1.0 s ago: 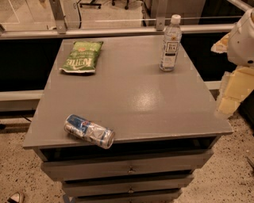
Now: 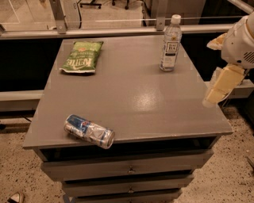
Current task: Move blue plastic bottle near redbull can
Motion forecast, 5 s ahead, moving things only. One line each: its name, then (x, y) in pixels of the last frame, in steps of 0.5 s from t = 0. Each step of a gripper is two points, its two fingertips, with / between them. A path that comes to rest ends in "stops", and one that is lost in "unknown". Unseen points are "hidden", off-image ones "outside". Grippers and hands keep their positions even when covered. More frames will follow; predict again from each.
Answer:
clear plastic bottle with white cap: (171, 45) (171, 45) (171, 45) (171, 45) (171, 45) (172, 43) (174, 37) (171, 34) (163, 37) (142, 53) (127, 69)
robot gripper with yellow fingers: (207, 103)/(209, 45) (192, 89)/(204, 40) (177, 77)/(197, 36) (167, 67)/(186, 34) (156, 57)/(174, 32) (159, 48)/(166, 38) (161, 42)/(167, 34) (159, 40)/(165, 31) (151, 44)/(158, 35) (129, 60)/(136, 50) (113, 77)/(120, 65)

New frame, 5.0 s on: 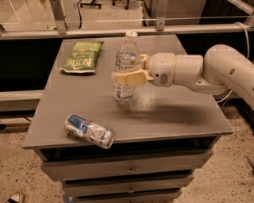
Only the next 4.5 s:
clear plastic bottle with white cap: (127, 69) (117, 78) (110, 86) (109, 87) (107, 88) stops
robot gripper with yellow fingers: (113, 77)/(120, 65) (103, 87)/(110, 73) (97, 96)/(104, 80) (96, 98)/(103, 80) (94, 101)/(102, 79) (94, 108)/(102, 75) (98, 115)/(107, 69) (111, 110)/(120, 61) (138, 89)/(146, 43) (156, 69)/(169, 24)

